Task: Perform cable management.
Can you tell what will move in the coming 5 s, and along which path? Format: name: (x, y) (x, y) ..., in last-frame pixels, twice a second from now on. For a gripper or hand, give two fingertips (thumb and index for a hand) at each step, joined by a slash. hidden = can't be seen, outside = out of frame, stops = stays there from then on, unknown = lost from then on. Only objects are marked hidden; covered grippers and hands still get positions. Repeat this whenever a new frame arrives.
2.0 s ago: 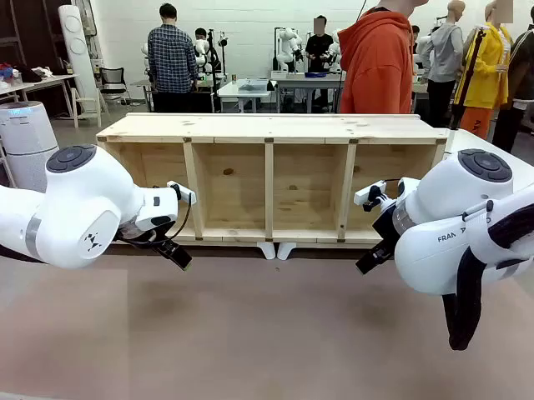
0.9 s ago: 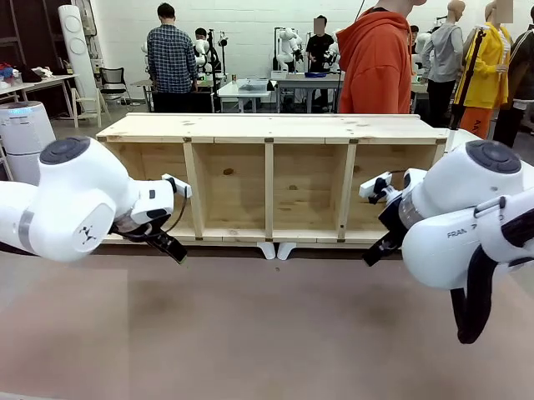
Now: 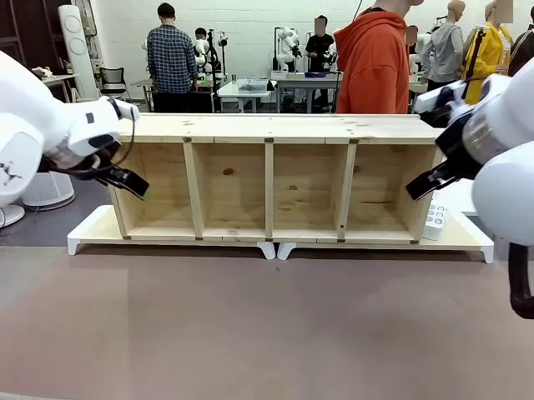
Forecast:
black power cable with plug: hidden (457, 168) (457, 168) hidden hidden hidden (242, 85) (233, 95) hidden hidden hidden
hand on the left: outside outside outside outside outside (305, 97)/(310, 106) (247, 65)/(253, 69) (229, 81)/(231, 88) outside outside outside
robot's left gripper: (146, 196)/(112, 182) (114, 169)/(75, 155) (111, 177)/(72, 163) stops
robot's right gripper: (453, 178)/(413, 195) (503, 157)/(453, 175) stops

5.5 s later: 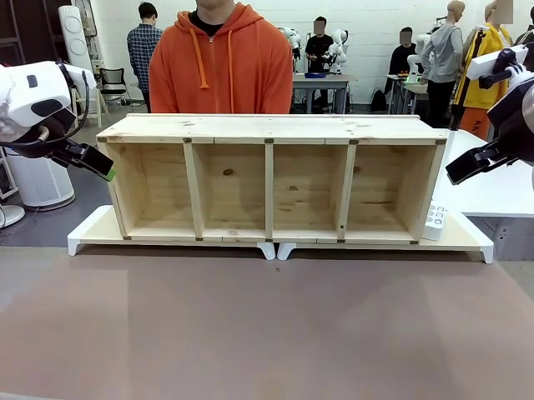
black power cable with plug: hidden hidden (219, 257) (215, 273) (215, 288) (228, 301) (232, 302) stops
robot's right gripper: (504, 160)/(454, 177) (504, 160)/(454, 177) (504, 160)/(454, 177) (504, 160)/(454, 177) (504, 160)/(454, 177) (504, 160)/(454, 177) (504, 160)/(454, 177) (447, 153)/(403, 172) (352, 180)/(305, 187) (287, 227)/(241, 232) (265, 260)/(223, 259)

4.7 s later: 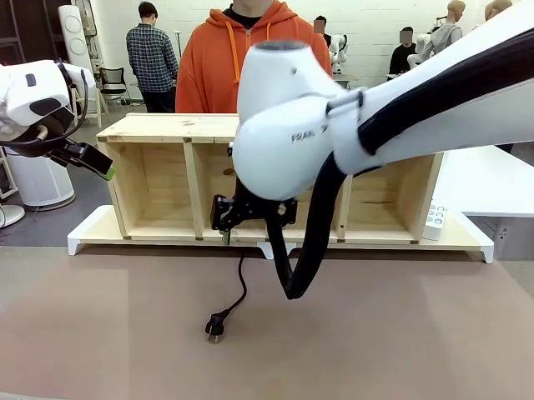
robot's right gripper: (272, 241)/(228, 243) (257, 274)/(215, 271) (245, 301)/(203, 300) (243, 303)/(202, 303) (243, 303)/(201, 303) (243, 303)/(201, 303) (244, 309)/(203, 309) (242, 321)/(202, 317) (236, 319)/(213, 317) (228, 317)/(226, 317) (228, 317)/(223, 316)

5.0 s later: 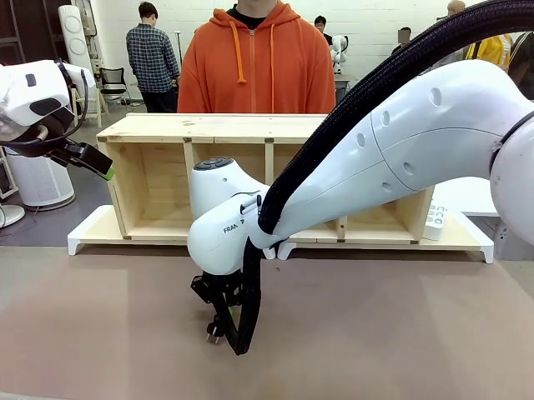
black power cable with plug: (234, 302) (234, 302) (234, 302) (236, 297) (249, 282) (279, 275) (304, 270) (330, 264) (352, 258) (370, 245) (393, 236)
robot's right gripper: (228, 317)/(223, 316) (228, 316)/(222, 316) (228, 316)/(222, 316) (229, 309)/(223, 309) (258, 293)/(251, 293) (298, 296)/(291, 295) (377, 291)/(370, 289) (415, 283)/(407, 280) (412, 285)/(404, 283) (472, 254)/(464, 252) outside

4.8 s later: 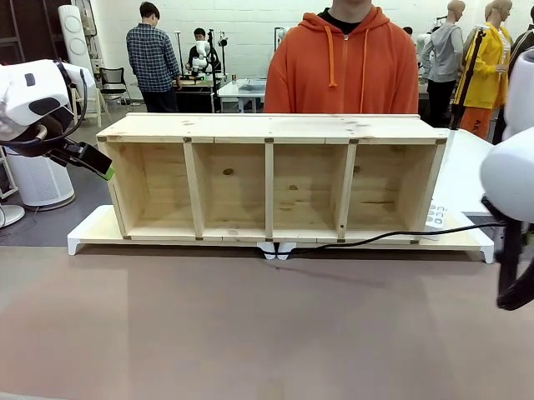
black power cable with plug: (389, 235) (399, 237) (395, 220) (391, 202) (392, 217) (392, 220) (392, 221) (393, 221) (394, 218) (395, 216) (400, 221)
hand on the right: outside outside outside outside outside outside outside (463, 138)/(461, 147) (469, 141)/(469, 149) (474, 143)/(477, 151) (488, 152)/(491, 160)
robot's right gripper: outside/(525, 237) outside (504, 178)/(497, 178) (495, 153)/(488, 153) (479, 152)/(473, 152) (477, 151)/(471, 151) (478, 151)/(471, 151) (478, 151)/(471, 151) (480, 151)/(469, 151) (494, 149)/(461, 150) (502, 147)/(459, 149)

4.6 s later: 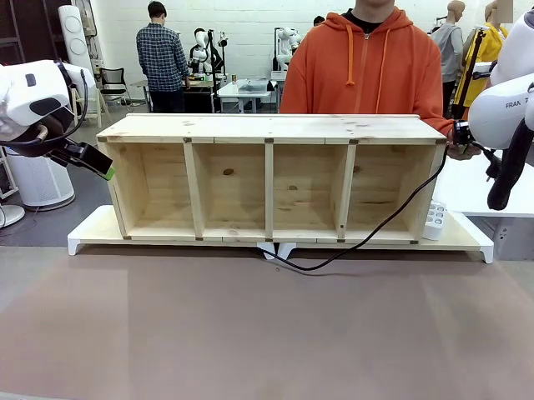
black power cable with plug: (395, 215) (402, 223) (408, 230) (409, 230) (409, 229) (409, 232) (411, 248) (395, 274) (404, 219) (404, 247) (375, 303)
hand on the right: (476, 143)/(479, 152) (492, 154)/(494, 162) (507, 164)/(509, 173) (510, 164)/(511, 173) (508, 161)/(509, 171) (509, 159)/(509, 169) (519, 163)/(522, 173) (465, 174)/(463, 182) (508, 160)/(506, 169) outside (439, 183)/(444, 192)

